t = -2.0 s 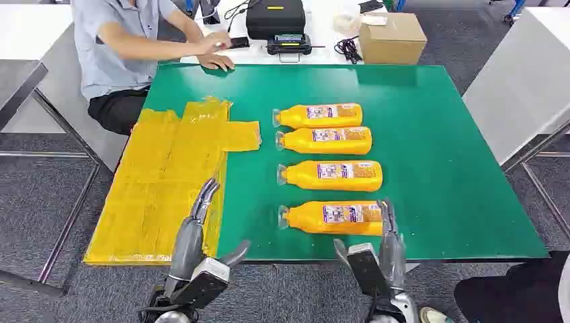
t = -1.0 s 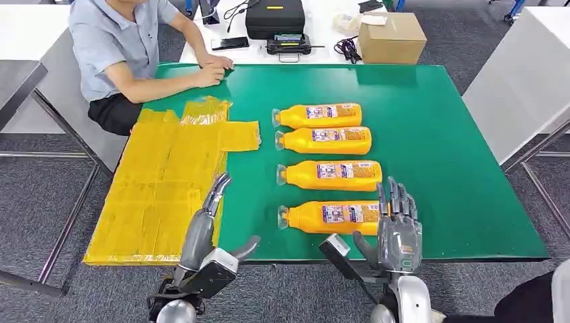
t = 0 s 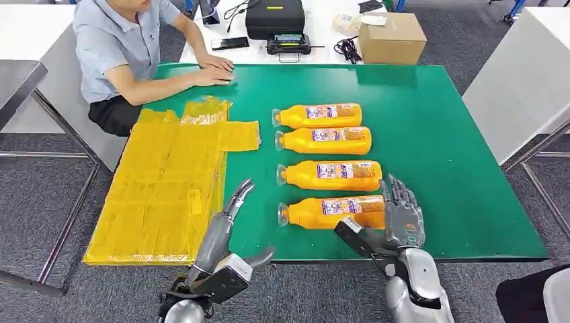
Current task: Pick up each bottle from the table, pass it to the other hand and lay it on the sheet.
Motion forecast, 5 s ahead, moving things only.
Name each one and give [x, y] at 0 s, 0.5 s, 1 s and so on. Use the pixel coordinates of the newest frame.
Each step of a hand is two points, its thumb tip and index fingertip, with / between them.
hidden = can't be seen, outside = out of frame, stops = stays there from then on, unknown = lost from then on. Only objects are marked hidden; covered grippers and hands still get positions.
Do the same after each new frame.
orange juice bottle: [336, 212] [336, 214] [336, 215] [335, 213] [331, 205] [320, 202] [309, 199] [296, 189] [265, 195] [247, 199] [241, 200]
left robot hand: [273, 249]/[252, 183] [278, 253]/[260, 186] [283, 256]/[266, 188] [284, 257]/[269, 189] [288, 259]/[274, 191] [280, 250]/[259, 184] [272, 241]/[245, 177] [259, 228]/[226, 175] [258, 223]/[227, 181] [255, 216]/[227, 178] [253, 209]/[228, 172]
right robot hand: [367, 229]/[383, 181] [360, 233]/[373, 187] [353, 236]/[364, 192] [352, 234]/[362, 190] [349, 229]/[360, 186] [339, 233]/[351, 190] [328, 236]/[341, 195] [313, 228]/[329, 187] [289, 232]/[298, 188] [272, 235]/[280, 191] [265, 237]/[274, 193]

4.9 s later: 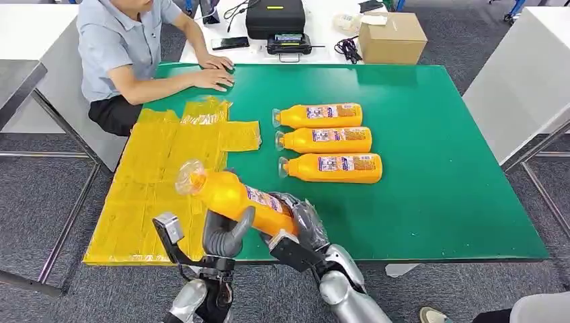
orange juice bottle: [240, 201] [242, 199] [246, 202] [221, 206] [194, 202] [189, 198] [190, 191] stops
orange juice bottle: [332, 168] [332, 168] [332, 168] [332, 168] [332, 168] [332, 168] [332, 168] [332, 168] [332, 168] [335, 171] [351, 188]
left robot hand: [251, 209]/[228, 170] [259, 210]/[227, 176] [262, 220]/[241, 184] [232, 226]/[242, 185] [210, 220]/[218, 181] [205, 214]/[216, 177] [206, 204]/[217, 171] [221, 207]/[225, 169] [238, 212]/[234, 169] [252, 217]/[238, 168] [254, 217]/[220, 166]
right robot hand: [264, 236]/[272, 194] [272, 242]/[285, 192] [281, 247]/[298, 192] [287, 247]/[304, 193] [283, 246]/[300, 192] [282, 244]/[299, 192] [285, 243]/[302, 191] [294, 241]/[314, 189] [305, 238]/[327, 187] [322, 233]/[344, 182] [358, 216]/[374, 166]
seated person's left hand (as seen in image): [224, 72]/[234, 79] [224, 72]/[234, 80] [224, 73]/[233, 80] [224, 73]/[233, 80] [224, 74]/[233, 81] [224, 75]/[234, 82] [224, 77]/[234, 84] [230, 84]/[239, 91] [237, 91]/[246, 101] [253, 108]/[261, 121] [305, 165]/[309, 184]
second person's hand: outside outside outside [538, 154]/[526, 173] [508, 157]/[491, 177] [496, 171]/[481, 190] [488, 185]/[474, 203] outside outside outside outside

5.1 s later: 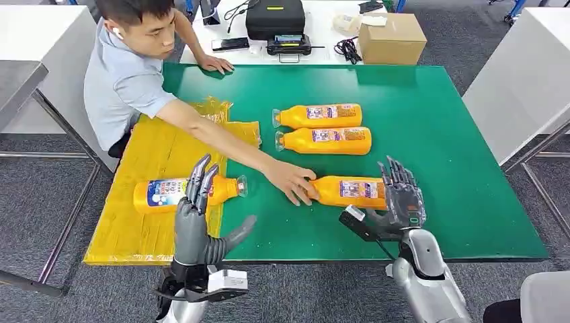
orange juice bottle: [188, 193] [188, 193] [185, 157] [188, 131] [191, 104] stops
orange juice bottle: [354, 192] [360, 188] [361, 188] [360, 186] [360, 184] [354, 184] [331, 184] [291, 188] [273, 195] [260, 201] [248, 203]
left robot hand: [255, 217]/[216, 166] [260, 218]/[219, 164] [269, 222]/[232, 167] [274, 225]/[237, 169] [279, 228]/[243, 171] [271, 220]/[224, 159] [248, 214]/[209, 178] [270, 225]/[238, 184] [275, 223]/[244, 180] [276, 218]/[245, 175] [271, 211]/[248, 173]
right robot hand: [365, 212]/[380, 163] [371, 209]/[380, 165] [374, 203]/[385, 163] [375, 199]/[385, 166] [376, 196]/[385, 168] [372, 202]/[383, 174] [347, 220]/[356, 180] [310, 225]/[319, 183] [292, 231]/[300, 187] [279, 237]/[286, 192] [269, 237]/[275, 192]
seated person's left hand (as seen in image): [315, 176]/[319, 196] [294, 174]/[300, 188] [192, 148]/[196, 166] [208, 104]/[215, 117] [224, 61]/[233, 68] [226, 56]/[239, 58] [228, 58]/[238, 65] stops
seated person's right hand (as seen in image): [214, 70]/[224, 73] [213, 70]/[223, 73] [214, 70]/[224, 74] [214, 68]/[226, 67] [214, 65]/[228, 61] [214, 65]/[228, 65] stops

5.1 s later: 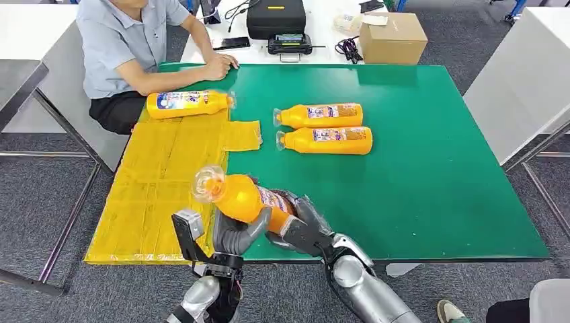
orange juice bottle: [245, 203] [242, 203] [242, 201] [244, 213] [216, 207] [169, 194] [175, 197] [182, 201] [184, 198] [186, 195] [201, 200]
left robot hand: [268, 209]/[248, 173] [265, 207]/[249, 177] [265, 208]/[252, 178] [241, 233]/[252, 179] [218, 227]/[222, 171] [192, 209]/[184, 169] [198, 216]/[193, 178] [204, 224]/[202, 186] [204, 217]/[205, 180] [203, 211]/[208, 173] [225, 211]/[225, 169]
right robot hand: [267, 236]/[273, 190] [265, 236]/[272, 190] [265, 238]/[270, 186] [293, 241]/[305, 188] [297, 246]/[313, 195] [293, 243]/[306, 191] [291, 240]/[304, 187] [289, 237]/[302, 184] [291, 232]/[305, 179] [294, 228]/[308, 174] [298, 230]/[313, 177]
second person's hand: outside outside outside outside outside [535, 201]/[540, 219] [523, 204]/[522, 223] [511, 208]/[503, 227] [519, 202]/[512, 221] [527, 197]/[520, 215] outside

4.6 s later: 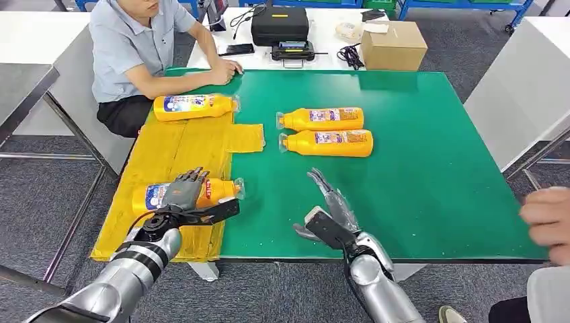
orange juice bottle: [186, 195] [205, 201] [220, 206] [220, 206] [220, 206] [217, 205] [202, 179] [189, 128] stops
orange juice bottle: [325, 140] [325, 140] [325, 140] [330, 141] [340, 155] [353, 202] stops
left robot hand: [203, 210]/[208, 171] [231, 211]/[229, 168] [255, 211]/[248, 164] [269, 216]/[252, 161] [282, 229]/[250, 162] [276, 234]/[244, 163] [279, 236]/[248, 168] [282, 238]/[253, 169] [286, 240]/[258, 170] [289, 240]/[261, 170] [293, 240]/[268, 171]
right robot hand: [295, 227]/[309, 173] [299, 231]/[315, 178] [303, 234]/[320, 181] [324, 226]/[349, 175] [354, 218]/[390, 170] [378, 224]/[407, 178] [385, 222]/[410, 184] [377, 222]/[394, 181] [373, 221]/[384, 178] [370, 220]/[379, 175] [370, 218]/[379, 177]
seated person's left hand (as seen in image): [232, 62]/[242, 70] [231, 59]/[241, 67] [230, 57]/[241, 64] [259, 90]/[264, 102] [298, 147]/[297, 163] [291, 190]/[291, 207] [223, 171]/[216, 188] [216, 85]/[218, 96] [225, 59]/[232, 66] [231, 62]/[238, 67] [231, 62]/[238, 67]

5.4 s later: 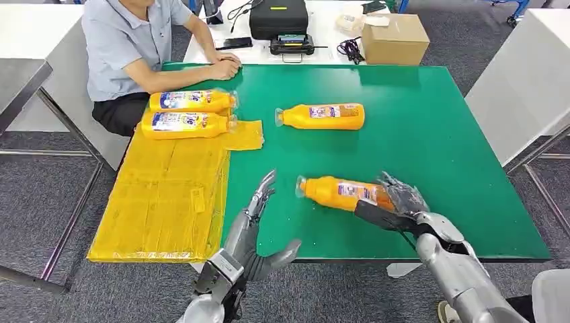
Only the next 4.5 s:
orange juice bottle: [352, 195] [353, 197] [338, 191] [329, 177] [308, 185] [294, 195] [274, 208] [271, 204] [271, 201] [270, 199]
left robot hand: [298, 241]/[274, 171] [302, 242]/[279, 171] [256, 211]/[218, 162] [254, 225]/[230, 185] [273, 230]/[249, 184] [287, 229]/[259, 181] [287, 220]/[270, 176] [286, 215]/[267, 172] stops
right robot hand: [371, 215]/[379, 179] [377, 222]/[378, 185] [361, 223]/[365, 185] [343, 214]/[353, 175] [328, 226]/[335, 182] [316, 236]/[321, 191] [299, 246]/[303, 200] [295, 244]/[300, 198] [294, 245]/[291, 190] [294, 243]/[289, 184]

